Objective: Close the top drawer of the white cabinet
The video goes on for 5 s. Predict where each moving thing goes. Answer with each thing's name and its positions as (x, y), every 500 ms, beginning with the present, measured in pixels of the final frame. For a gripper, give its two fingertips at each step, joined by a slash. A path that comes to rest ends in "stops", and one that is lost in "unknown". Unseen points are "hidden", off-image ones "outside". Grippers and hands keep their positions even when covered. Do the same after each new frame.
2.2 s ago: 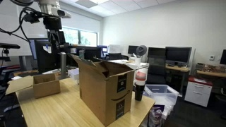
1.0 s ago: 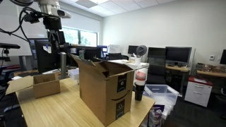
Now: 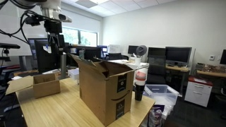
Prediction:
gripper: (60, 55)/(54, 53) (61, 60)/(54, 58) (63, 67)/(56, 64) (59, 69)/(51, 67) (55, 69)/(48, 66) (59, 68)/(53, 65) (61, 67)/(54, 64) (61, 67)/(54, 64) (60, 69)/(54, 66) (66, 75)/(61, 72) (70, 76)/(68, 73)

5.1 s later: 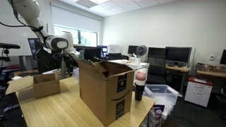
gripper: (71, 76)/(69, 73) (72, 75)/(71, 74) (72, 75)/(72, 75) (74, 74)/(74, 74) (78, 73)/(78, 73) (80, 73)/(80, 73) (80, 72)/(80, 72) (80, 70)/(78, 68) (77, 70)/(74, 67) (75, 66)/(70, 64) (73, 62)/(68, 60)

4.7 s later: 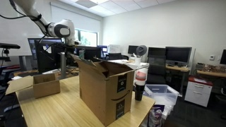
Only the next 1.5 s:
gripper: (74, 65)/(69, 62) (73, 61)/(67, 59) stops

